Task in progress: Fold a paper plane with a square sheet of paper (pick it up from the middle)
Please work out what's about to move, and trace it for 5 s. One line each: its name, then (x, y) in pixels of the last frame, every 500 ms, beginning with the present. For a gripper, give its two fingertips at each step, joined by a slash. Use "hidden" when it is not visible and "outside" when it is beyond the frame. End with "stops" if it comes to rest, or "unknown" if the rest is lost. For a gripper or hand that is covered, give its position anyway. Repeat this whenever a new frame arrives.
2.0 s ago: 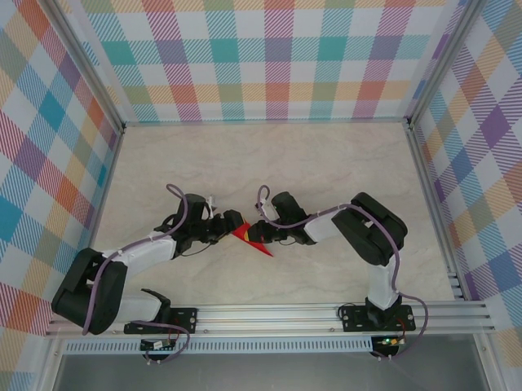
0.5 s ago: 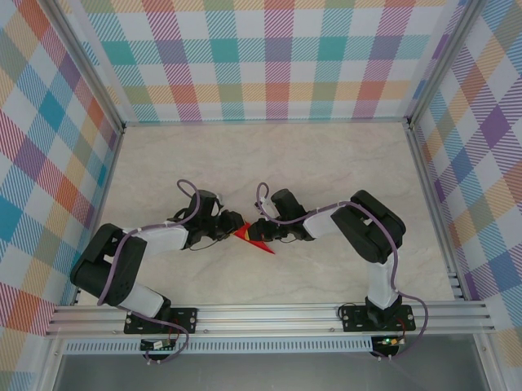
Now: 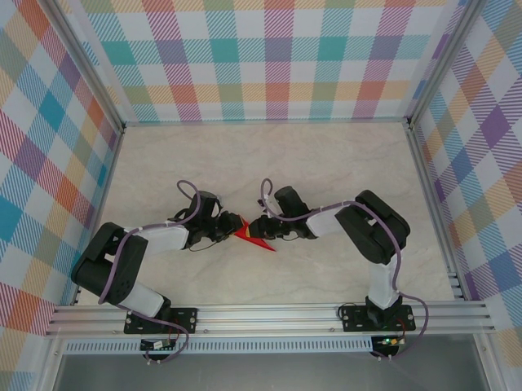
robot's left gripper: (239, 228)/(243, 225) (238, 229)/(242, 226) (239, 228)/(242, 225) (238, 229)/(242, 226) (238, 229)/(242, 226) (237, 228)/(241, 225) (240, 229)/(245, 226) (243, 233)/(248, 230) stops

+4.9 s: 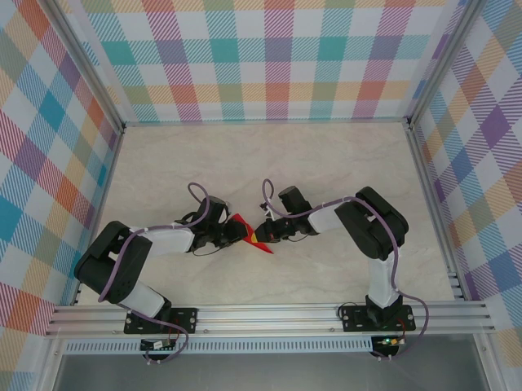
robot's right gripper: (253, 240)/(253, 240) (253, 240)/(253, 240) (254, 240)/(254, 240) (254, 240)/(256, 241) (259, 244)/(261, 244) (263, 246)/(264, 246) (267, 248)/(268, 248) (269, 247)/(272, 247) (257, 241)/(262, 240) (253, 244)/(255, 244) (258, 248)/(260, 247)

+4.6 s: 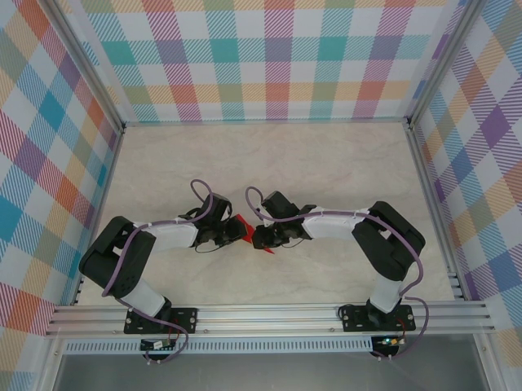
robot's right gripper: (254, 245)/(256, 245) (258, 248)/(260, 247) (259, 248)/(261, 247) (261, 248)/(264, 248) (266, 252)/(268, 251) (269, 250)/(271, 250) (273, 249)/(275, 248) (267, 246)/(269, 245) (267, 252)/(268, 252) stops

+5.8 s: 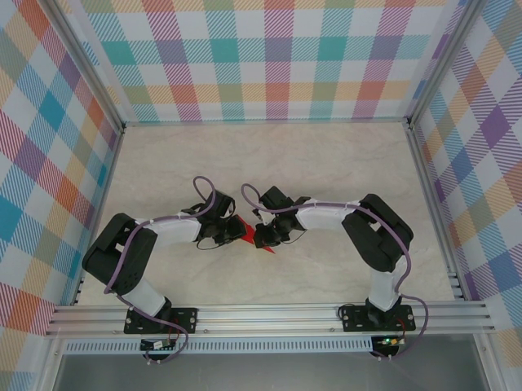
robot's left gripper: (241, 235)/(244, 234) (243, 233)/(247, 232) (244, 234)/(248, 233) (238, 231)/(241, 230) (233, 229)/(237, 228) (226, 230)/(230, 228) (220, 227)/(223, 225) (207, 222)/(210, 220) (235, 229)/(238, 228) stops
robot's right gripper: (257, 245)/(258, 245) (259, 245)/(260, 245) (258, 246)/(259, 246) (258, 246)/(259, 246) (258, 246)/(259, 246) (258, 247)/(259, 246) (257, 246)/(258, 246) (257, 246)/(258, 246) (257, 246)/(258, 246) (255, 246)/(257, 246) (246, 240)/(247, 240)

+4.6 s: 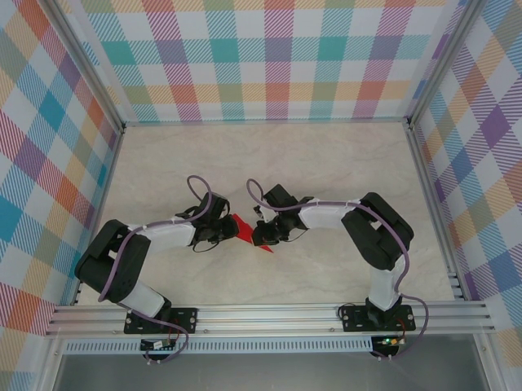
robot's left gripper: (233, 231)/(236, 230) (232, 231)/(235, 230) (230, 231)/(233, 230) (230, 231)/(233, 230) (231, 230)/(234, 229) (231, 230)/(234, 229) (244, 229)/(247, 228) (251, 236)/(254, 235) (246, 235)/(249, 234) (233, 229)/(236, 228) (220, 225)/(223, 223)
robot's right gripper: (253, 245)/(255, 245) (246, 241)/(248, 241) (258, 246)/(259, 246) (266, 251)/(267, 251) (271, 247)/(272, 247) (259, 244)/(260, 244) stops

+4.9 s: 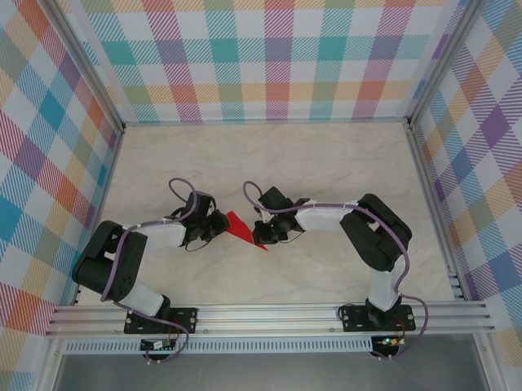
robot's left gripper: (223, 226)/(226, 224) (212, 222)/(215, 220) (195, 219)/(202, 215) (203, 222)/(218, 216) (230, 222)/(253, 220) (230, 226)/(249, 225) (228, 229)/(243, 228) (231, 230)/(248, 228) (227, 232)/(248, 229) (224, 234)/(247, 229) (232, 233)/(239, 231)
robot's right gripper: (259, 244)/(259, 244) (258, 243)/(259, 243) (254, 238)/(267, 236) (270, 224)/(295, 220) (299, 219)/(325, 222) (300, 217)/(326, 222) (299, 220)/(325, 224) stops

